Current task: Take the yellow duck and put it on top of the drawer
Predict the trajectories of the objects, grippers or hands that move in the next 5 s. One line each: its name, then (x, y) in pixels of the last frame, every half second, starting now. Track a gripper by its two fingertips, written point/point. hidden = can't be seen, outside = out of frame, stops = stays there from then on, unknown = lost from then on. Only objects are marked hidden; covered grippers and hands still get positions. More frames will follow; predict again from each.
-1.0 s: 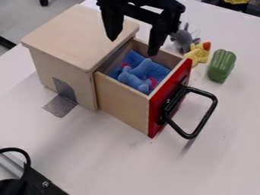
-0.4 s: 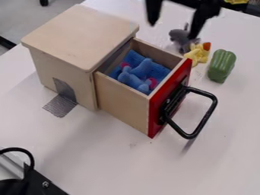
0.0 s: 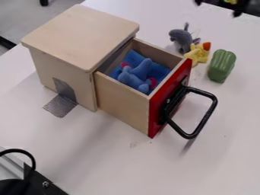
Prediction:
yellow plush duck: (197, 54) (197, 54) (197, 54) (197, 54) (197, 53) (196, 54) (197, 51) (199, 43) (165, 30) (123, 15) (97, 6)
gray plush mouse: (183, 39) (183, 39) (183, 39) (183, 39) (183, 40) (184, 40) (184, 41) (180, 42) (178, 43) (176, 44) (174, 44)
green toy pepper: (222, 66) (222, 66) (222, 66) (222, 66) (222, 66) (225, 67) (228, 69) stops
black robot gripper: (198, 5)/(235, 17) outside (182, 37)/(209, 44) (179, 44)/(207, 51) (177, 51)/(204, 58) (181, 56)/(201, 63) (186, 56)/(200, 62) (188, 50)/(198, 51) (155, 37)/(164, 38) (113, 21)/(122, 24) (88, 12)/(97, 16)

